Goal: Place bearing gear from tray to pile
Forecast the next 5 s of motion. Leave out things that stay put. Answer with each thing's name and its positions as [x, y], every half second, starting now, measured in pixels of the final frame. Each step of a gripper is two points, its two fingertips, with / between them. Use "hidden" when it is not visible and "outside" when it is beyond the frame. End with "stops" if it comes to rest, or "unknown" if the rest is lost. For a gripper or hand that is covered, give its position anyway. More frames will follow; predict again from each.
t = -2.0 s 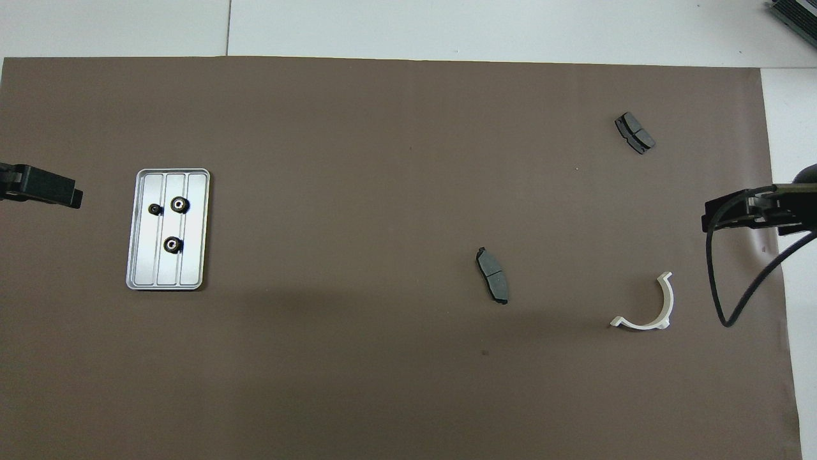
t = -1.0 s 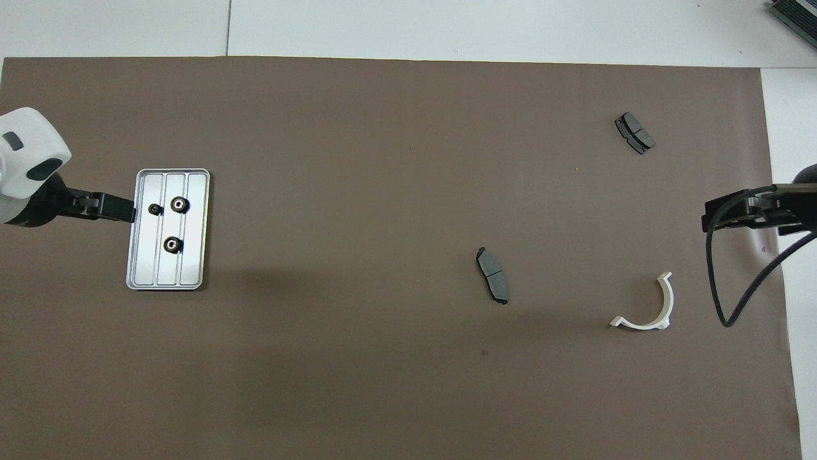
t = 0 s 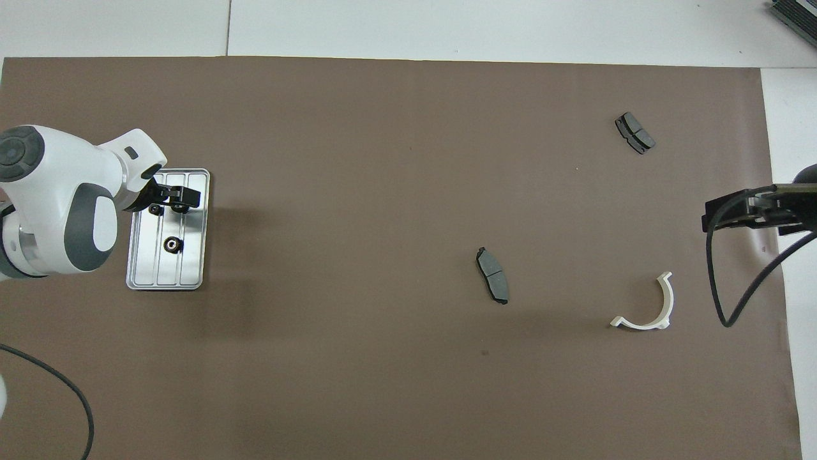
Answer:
black bearing gear with silver centre: [180, 204] [180, 204] [180, 204] [180, 204] [180, 204] [180, 204] [193, 198] [254, 193] hidden [391, 233] [391, 233]
robot's left gripper: [191, 198]/[145, 196] [191, 198]/[147, 195] [190, 199]/[151, 197] [190, 202]/[159, 201] [189, 203]/[164, 202] [185, 202]/[168, 202] [185, 192]/[168, 192] [302, 198]/[285, 203] [389, 224]/[368, 230] [360, 192]/[315, 206] [214, 176]/[167, 186]

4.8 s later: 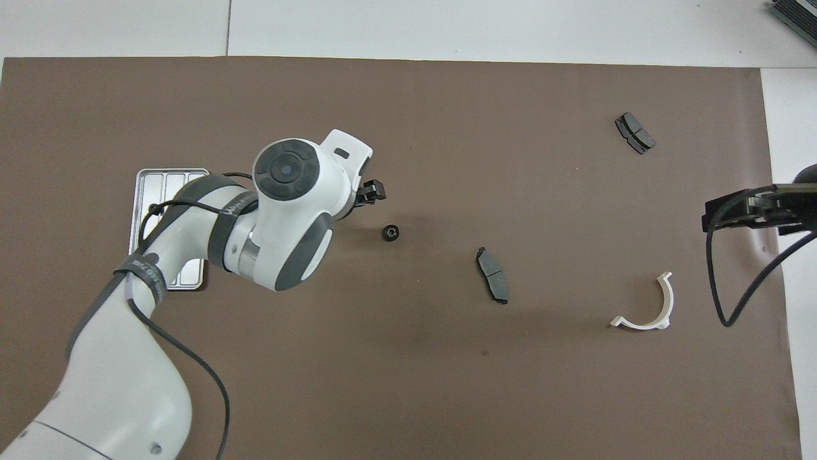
small black bearing gear: [154, 208] [154, 208] [154, 208] [154, 208] [154, 208] [154, 208] [154, 208] [180, 196] [200, 187] hidden [365, 224]
robot's left gripper: [271, 174]/[224, 185] [178, 187]/[132, 196] [171, 199]/[132, 206] [167, 200]/[140, 205] [161, 200]/[137, 204] [159, 198]/[142, 202] [156, 198]/[145, 200] [170, 180]/[159, 183] [292, 190]/[282, 194] [375, 210]/[356, 216] [353, 184]/[310, 202]
robot's right gripper: [780, 224]/[710, 221] [694, 211]/[630, 211] [511, 207]/[459, 206] [427, 223]/[381, 224] [418, 220]/[374, 222] [417, 227]/[376, 230] [410, 227]/[385, 229] [405, 227]/[389, 228] [429, 214]/[412, 216] [559, 177]/[541, 180] [627, 186]/[611, 189]

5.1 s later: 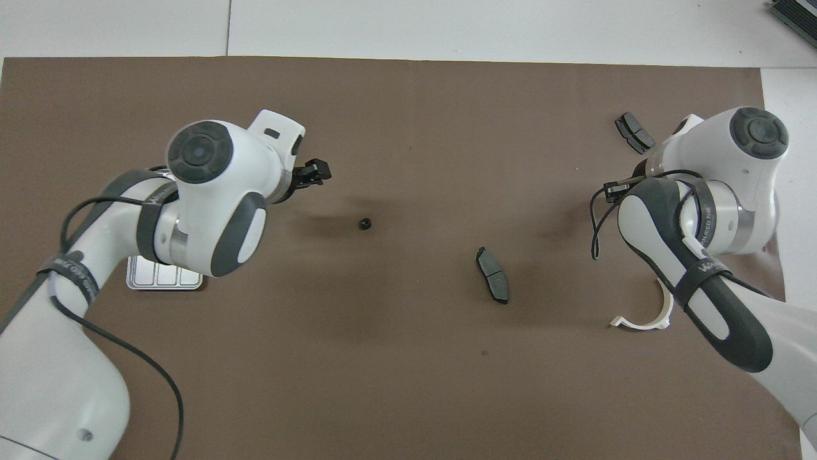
black bearing gear with silver centre: hidden [172, 244] [172, 244] [172, 244] [176, 241] [199, 223] [241, 209] [297, 206] [312, 200] [334, 206] [391, 230]
robot's left gripper: [310, 176]/[266, 192] [192, 196]/[146, 203] [185, 224]/[140, 228] [185, 233]/[150, 236] [177, 235]/[161, 236] [176, 219]/[160, 221] [249, 197]/[233, 202] [310, 193]/[294, 200] [316, 186]/[300, 194] [331, 190]/[315, 198] [401, 218]/[366, 231]
robot's right gripper: [627, 192]/[611, 195] [630, 191]/[598, 197] [560, 171]/[515, 176] [449, 206]/[402, 208] [391, 218]/[346, 221] [388, 213]/[354, 216] [379, 219]/[358, 222] [374, 219]/[363, 220] [388, 211]/[377, 212] [472, 169]/[460, 169] [551, 149]/[540, 148]

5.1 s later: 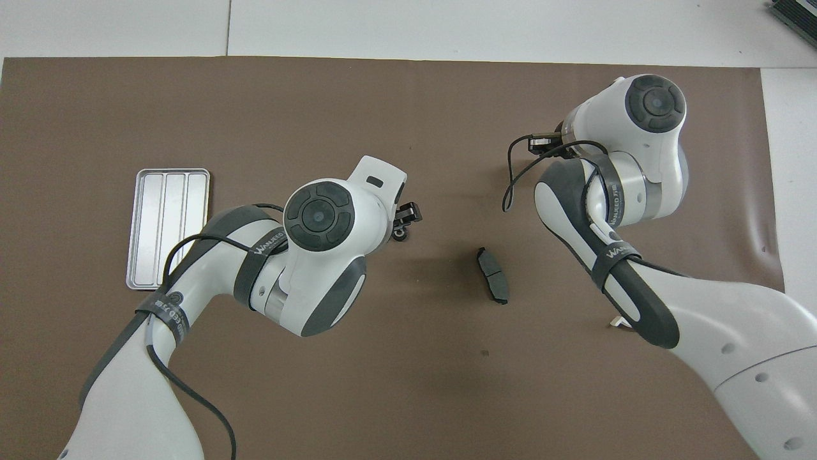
robot's left gripper: [403, 217]/[363, 231] [271, 126]/[231, 159] [101, 149]/[44, 174] [87, 209]/[21, 228] [97, 225]/[29, 235] [105, 242]/[32, 247] [95, 242]/[22, 249] [94, 242]/[21, 249] [100, 242]/[27, 248] [106, 242]/[33, 246] [108, 241]/[35, 245]
robot's right gripper: [554, 149]/[543, 149] [573, 150]/[562, 150] [575, 153]/[552, 153] [557, 149]/[512, 151] [464, 185]/[418, 186] [418, 224]/[373, 227] [412, 229]/[382, 231] [406, 227]/[389, 228] [426, 217]/[409, 217] [520, 193]/[502, 194] [579, 208]/[562, 210]

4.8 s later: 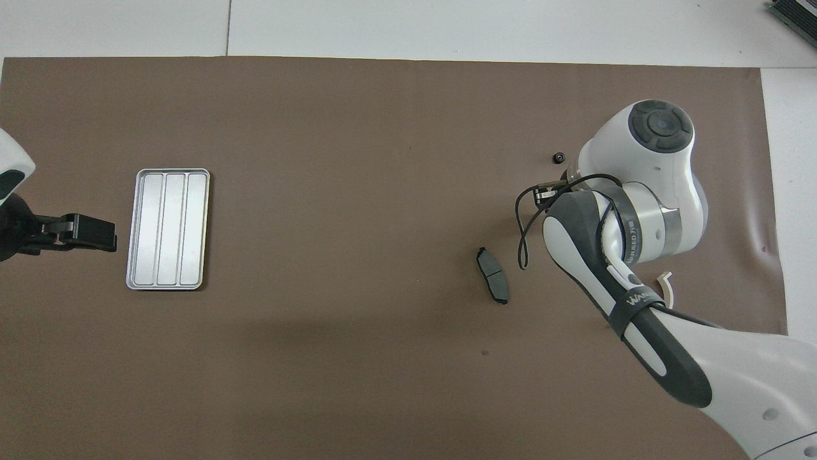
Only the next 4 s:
robot's right gripper: [567, 203]/[550, 205] [586, 226]/[570, 229] [608, 212]/[564, 217] [658, 185]/[606, 185] [761, 199]/[695, 192] outside/[757, 201] outside/[749, 208] [807, 223]/[738, 215] [796, 223]/[727, 215]

